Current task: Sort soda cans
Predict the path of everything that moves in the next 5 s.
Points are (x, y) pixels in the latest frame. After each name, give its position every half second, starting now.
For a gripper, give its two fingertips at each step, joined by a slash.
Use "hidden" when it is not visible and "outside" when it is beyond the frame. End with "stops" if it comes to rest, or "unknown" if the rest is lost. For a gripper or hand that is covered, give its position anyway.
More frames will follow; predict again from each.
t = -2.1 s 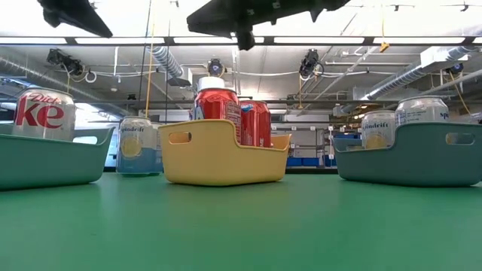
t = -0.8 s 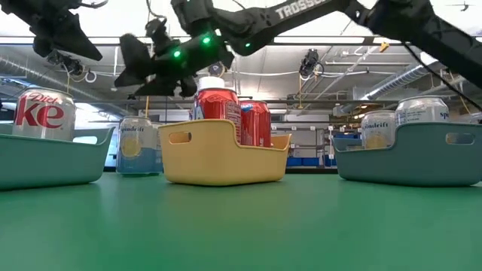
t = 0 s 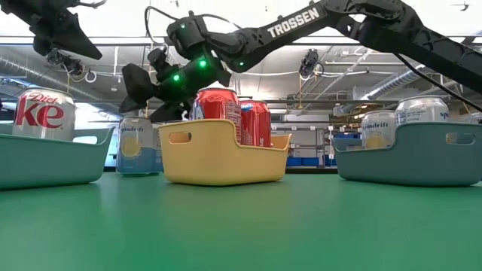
white and blue Spindrift can: (137, 145) (137, 145) (123, 145) (123, 145) (122, 145) (118, 145) (148, 106) (213, 57) (295, 8) (326, 46) (342, 96)
robot's left gripper: (102, 58)/(102, 58) (102, 58)/(102, 57) (102, 58)/(102, 58) (102, 57)/(102, 57) (102, 58)/(102, 58) (102, 58)/(102, 58) (104, 54)/(104, 54) (107, 51)/(107, 51) stops
robot's right gripper: (122, 109)/(147, 118) (125, 116)/(150, 122) (119, 121)/(142, 126) (115, 101)/(139, 110) (112, 118)/(136, 125) (111, 117)/(128, 122) (133, 91)/(147, 98) (219, 10)/(228, 18) outside (314, 18)/(322, 30) (333, 68)/(341, 78)

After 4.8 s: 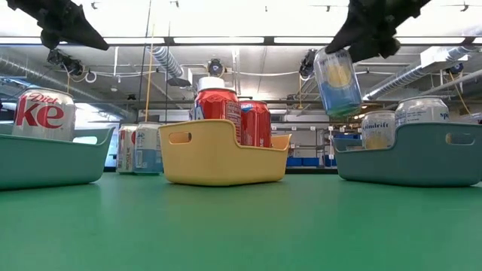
white and blue Spindrift can: (338, 83) (348, 116) (358, 124) (368, 132) (370, 139) (374, 141) stops
white and blue Spindrift can: (423, 139) (423, 139) (423, 139) (423, 139) (424, 139) (424, 139) (424, 139) (426, 139) (427, 139) (436, 138) (439, 138)
robot's left gripper: (109, 48)/(109, 48) (109, 48)/(109, 48) (109, 48)/(109, 48) (109, 48)/(109, 48) (109, 48)/(109, 48) (109, 48)/(109, 48) (109, 49)/(109, 49) (109, 49)/(109, 49) (109, 49)/(109, 49) (112, 53)/(112, 53) (119, 44)/(119, 44)
robot's right gripper: (327, 53)/(335, 63) (337, 87)/(347, 95) (344, 96)/(355, 101) (352, 105)/(364, 111) (354, 118)/(368, 123) (361, 113)/(373, 122) (362, 71)/(370, 81) (405, 89)/(405, 90) (398, 134)/(398, 134) (411, 149)/(410, 149) (397, 140)/(397, 140)

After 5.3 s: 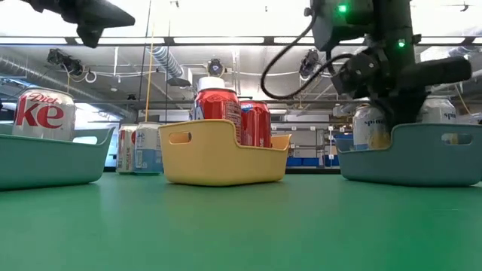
robot's left gripper: (134, 21)/(134, 21) (135, 20)/(135, 20) (135, 18)/(135, 18) (134, 16)/(134, 16) (133, 52)/(133, 52) (149, 56)/(150, 56) (156, 89)/(159, 87) (151, 118)/(156, 117) (153, 125)/(157, 124) (156, 125)/(158, 124) (152, 126)/(153, 126)
robot's right gripper: (402, 145)/(402, 145) (421, 152)/(421, 152) (421, 148)/(421, 148) (345, 104)/(345, 104) (221, 40)/(221, 41) (220, 41)/(220, 41) (221, 42)/(221, 42) (223, 45)/(223, 45) stops

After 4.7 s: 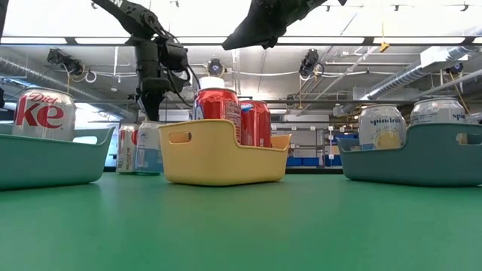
white and blue Spindrift can: (151, 148) (151, 148) (155, 149) (165, 159) (168, 162) (166, 162) (168, 162) (163, 162) (164, 162) (167, 161) (135, 161)
robot's left gripper: (154, 125)/(155, 125) (154, 125)/(154, 125) (155, 120)/(155, 120) (159, 119)/(159, 119) (163, 115)/(163, 115) (167, 131)/(165, 131) (181, 132)/(166, 136) (177, 148)/(157, 152) (179, 155)/(158, 159) (182, 158)/(164, 162) (154, 150)/(146, 145)
robot's right gripper: (224, 46)/(224, 46) (224, 46)/(224, 46) (225, 47)/(225, 47) (225, 47)/(225, 47) (225, 48)/(225, 48) (229, 53)/(229, 53) (231, 54)/(231, 54) (235, 59)/(235, 59) stops

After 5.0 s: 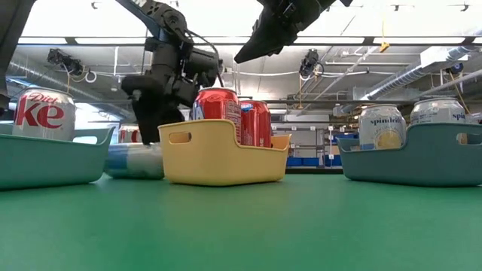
white and blue Spindrift can: (135, 161) (130, 160) (131, 160) (133, 160) (136, 161) (142, 161) (144, 161) (139, 160) (172, 113) (205, 65) (265, 56)
robot's left gripper: (154, 150)/(146, 145) (156, 123)/(154, 120) (150, 112)/(150, 112) (165, 36)/(165, 36) (139, 11)/(139, 11) (139, 12)/(139, 12) (139, 12)/(139, 12) (138, 13)/(138, 13) (138, 14)/(138, 14) (136, 17)/(136, 17) (140, 19)/(140, 19)
robot's right gripper: (237, 60)/(237, 60) (238, 55)/(237, 57) (181, 22)/(182, 25) (132, 60)/(140, 67) (130, 130)/(151, 132) (137, 144)/(157, 146) (142, 151)/(161, 155) (143, 156)/(156, 159) (152, 116)/(162, 122) (207, 46)/(212, 57) (277, 6)/(275, 23)

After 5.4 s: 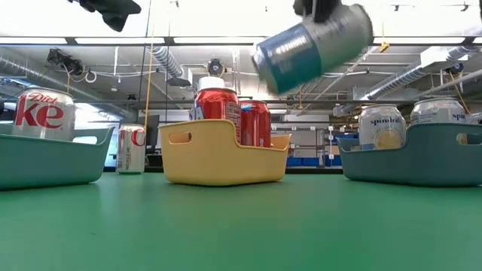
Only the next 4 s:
white and blue Spindrift can: (313, 49) (303, 129) (297, 160) (295, 160) (294, 160) (296, 158) (332, 73) (361, 61) (401, 69)
robot's left gripper: (140, 10)/(140, 10) (142, 9)/(142, 9) (147, 14)/(147, 14) (149, 16)/(149, 16) (150, 17)/(150, 17) (154, 22)/(154, 22) stops
robot's right gripper: (318, 23)/(309, 44) (325, 135)/(313, 146) (293, 128)/(287, 142) (335, 113)/(320, 127) (338, 170)/(326, 171) (331, 177)/(322, 178) (369, 75)/(355, 85) (408, 45)/(389, 63) (441, 46)/(422, 65)

